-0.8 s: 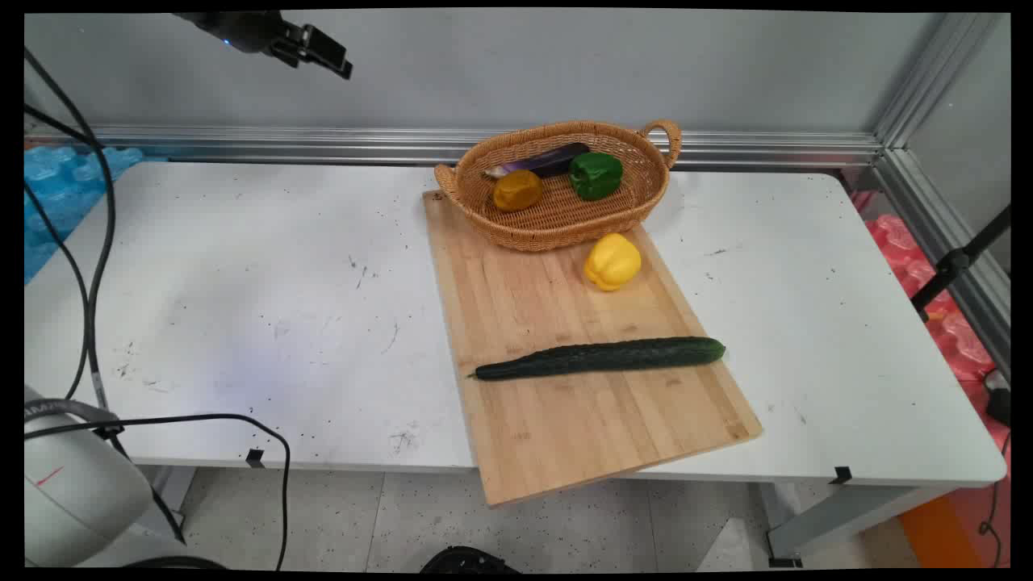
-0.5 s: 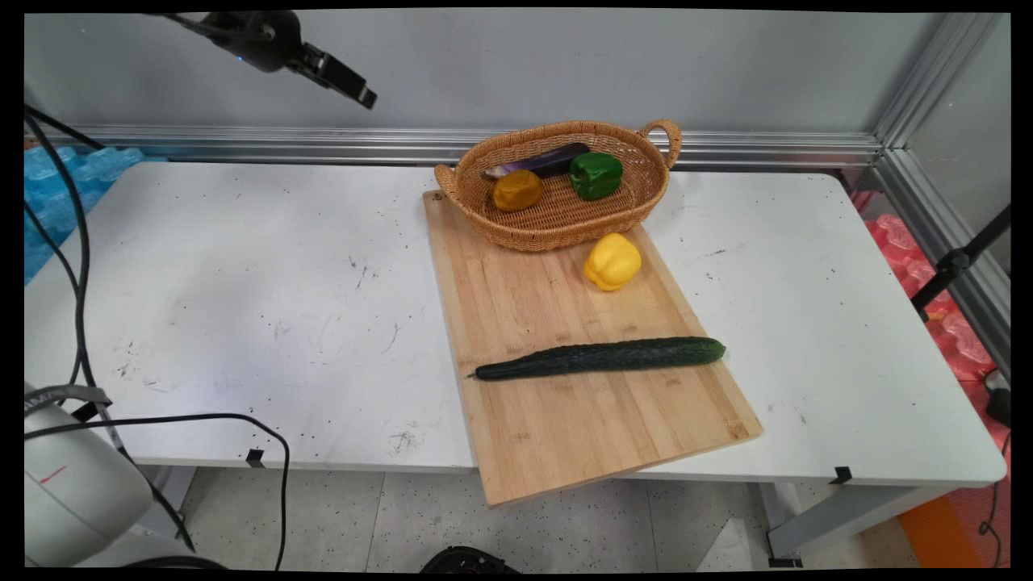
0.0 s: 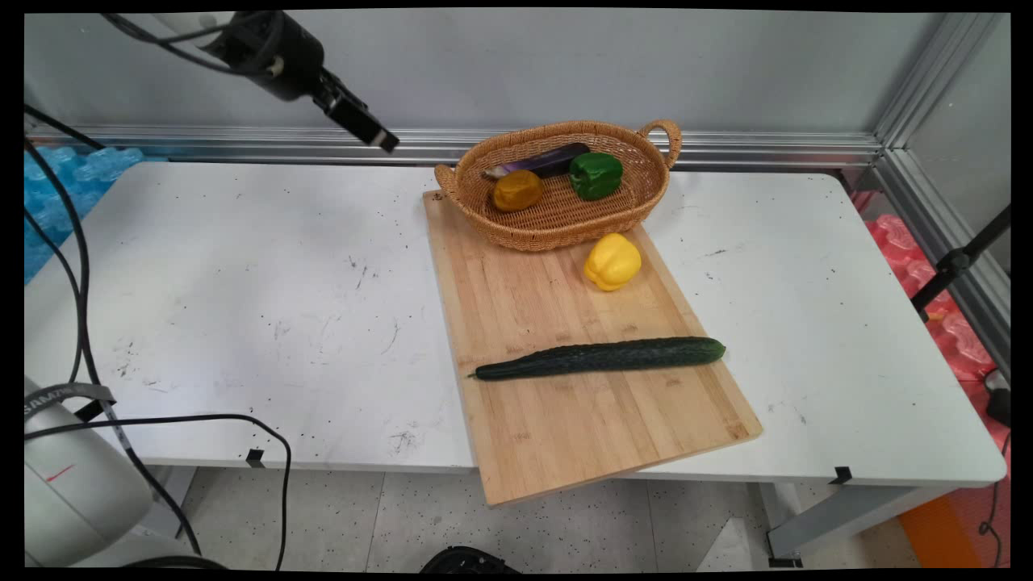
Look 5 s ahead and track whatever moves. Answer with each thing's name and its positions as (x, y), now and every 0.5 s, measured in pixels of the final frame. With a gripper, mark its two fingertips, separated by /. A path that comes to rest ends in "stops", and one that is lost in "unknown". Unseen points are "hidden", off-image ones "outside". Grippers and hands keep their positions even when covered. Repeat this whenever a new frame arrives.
green cucumber: (599, 357) (599, 357) (599, 357) (599, 357) (599, 357) (599, 357) (599, 352) (598, 348) (591, 324) (568, 264) (538, 192)
robot gripper: (389, 150)/(394, 139) (413, 208)/(404, 158) (459, 264)/(457, 207) (505, 312)/(507, 252) (550, 341)/(546, 285) (592, 370)/(584, 318) (598, 369)/(592, 332) (595, 364)/(591, 336) (586, 339)/(585, 313) (563, 277)/(562, 252) (536, 203)/(533, 179)

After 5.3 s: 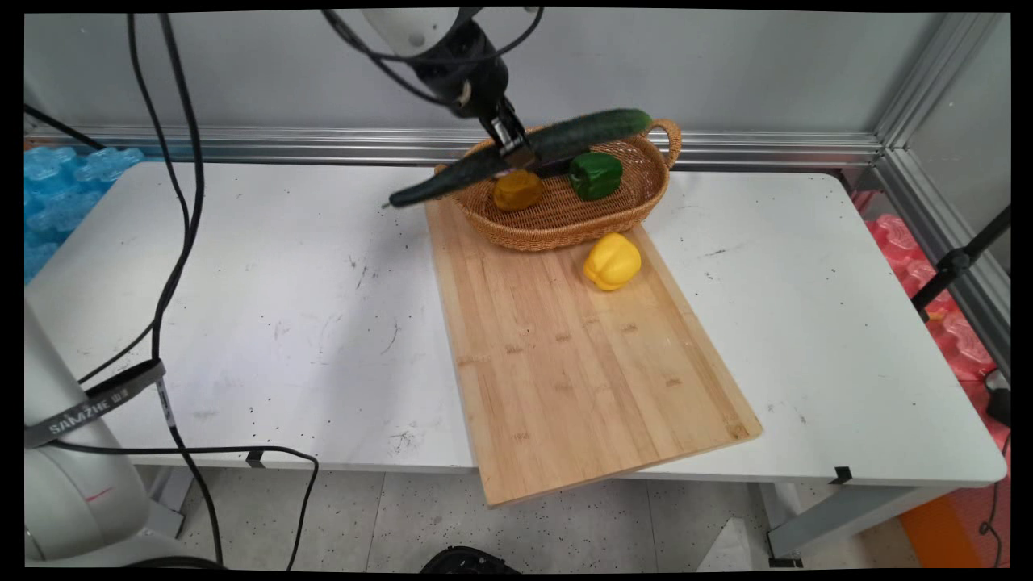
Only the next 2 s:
green cucumber: (523, 153) (524, 136) (541, 150) (557, 170) (563, 187)
robot gripper: (521, 163)/(518, 140) (531, 146)/(526, 125) (549, 158)/(546, 137) (568, 180)/(564, 159) (579, 197)/(574, 176)

